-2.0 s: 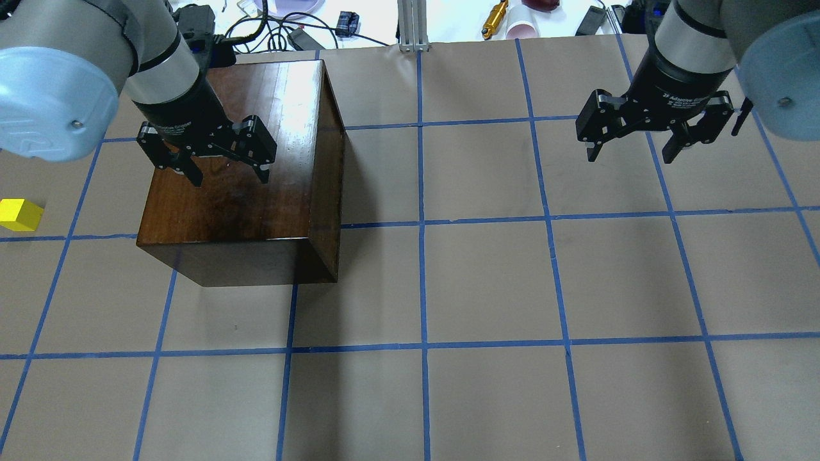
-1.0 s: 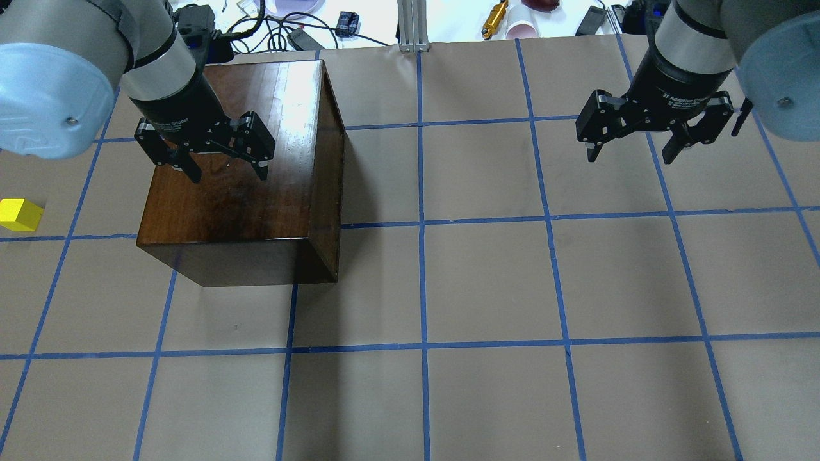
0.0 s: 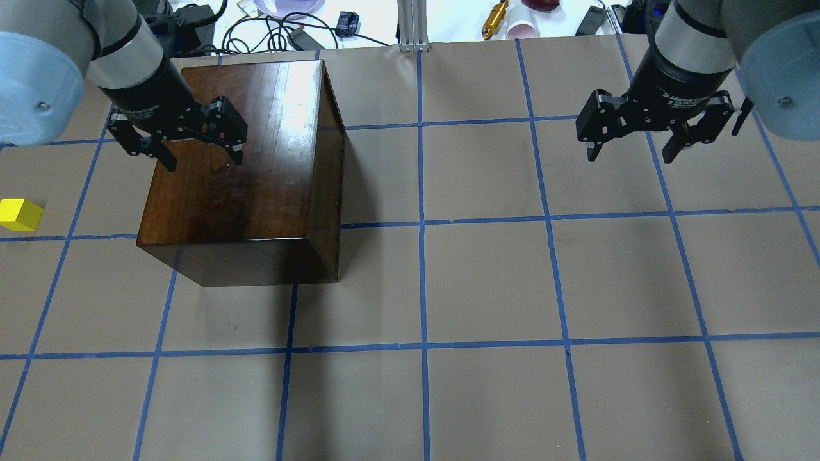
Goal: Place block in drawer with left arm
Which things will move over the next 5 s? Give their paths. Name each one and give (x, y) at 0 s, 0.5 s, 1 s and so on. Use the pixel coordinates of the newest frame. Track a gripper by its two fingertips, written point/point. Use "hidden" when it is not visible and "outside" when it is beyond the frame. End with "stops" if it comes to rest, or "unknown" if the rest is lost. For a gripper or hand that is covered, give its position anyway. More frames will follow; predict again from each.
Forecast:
robot's left gripper: (180, 168)/(241, 162) (87, 141)/(146, 135) (30, 142)/(78, 141) (69, 153)/(103, 152) (110, 159)/(139, 155) (128, 160)/(156, 155) (136, 163)/(164, 155) (142, 165)/(171, 157) (144, 170)/(172, 162) (135, 174)/(165, 168) (128, 173)/(159, 169)

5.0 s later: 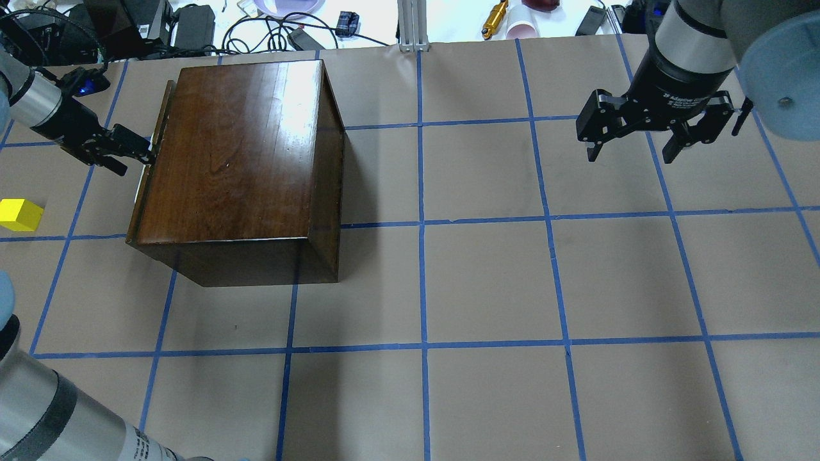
wooden drawer: (204, 169) (198, 169) (195, 169) (191, 169) (183, 170) (177, 170) (171, 170) (164, 170) (154, 171) (145, 172) (143, 172)
robot's left gripper: (128, 173)/(159, 169) (121, 171)/(154, 169) (118, 173)/(150, 171) (113, 175)/(144, 173) (106, 171)/(136, 171) (100, 163)/(130, 165) (98, 162)/(127, 165) (89, 160)/(119, 164) (77, 159)/(106, 164) (69, 161)/(99, 165) (61, 159)/(91, 163)

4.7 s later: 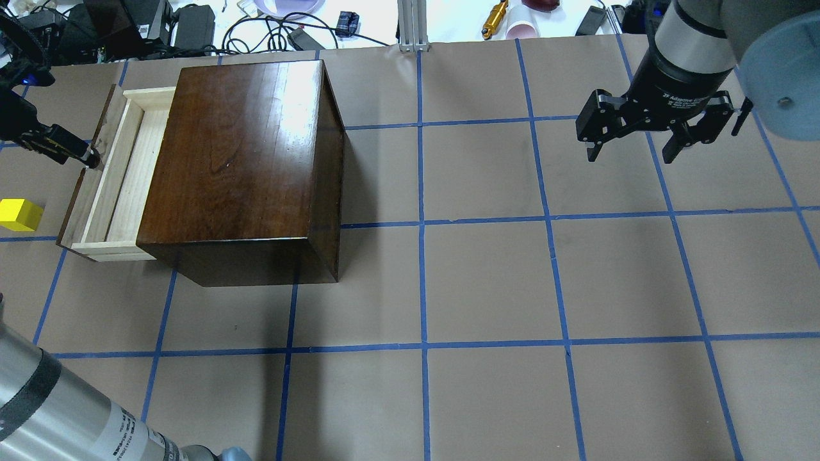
yellow block: (20, 215) (20, 215) (20, 215) (20, 215) (20, 215) (20, 215) (18, 215) (22, 177) (26, 139) (39, 108) (108, 123)
robot's left gripper: (67, 161)/(97, 165) (52, 157)/(83, 161) outside/(20, 165) outside/(3, 178) outside/(20, 192) outside/(36, 203) (5, 212)/(32, 213) outside/(9, 200) outside (33, 100)/(61, 98) (99, 123)/(126, 117)

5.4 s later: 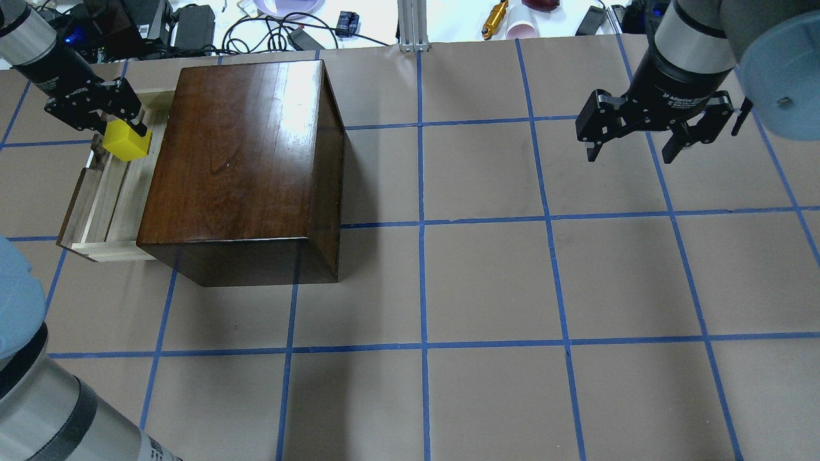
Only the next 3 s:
yellow block: (127, 140) (136, 152) (145, 155) stops
robot's left gripper: (119, 140)/(145, 134) (132, 152)/(156, 146) (125, 143)/(162, 131) (96, 101)/(146, 95) (134, 90)/(193, 87) (190, 128)/(249, 128) (198, 162)/(259, 162)

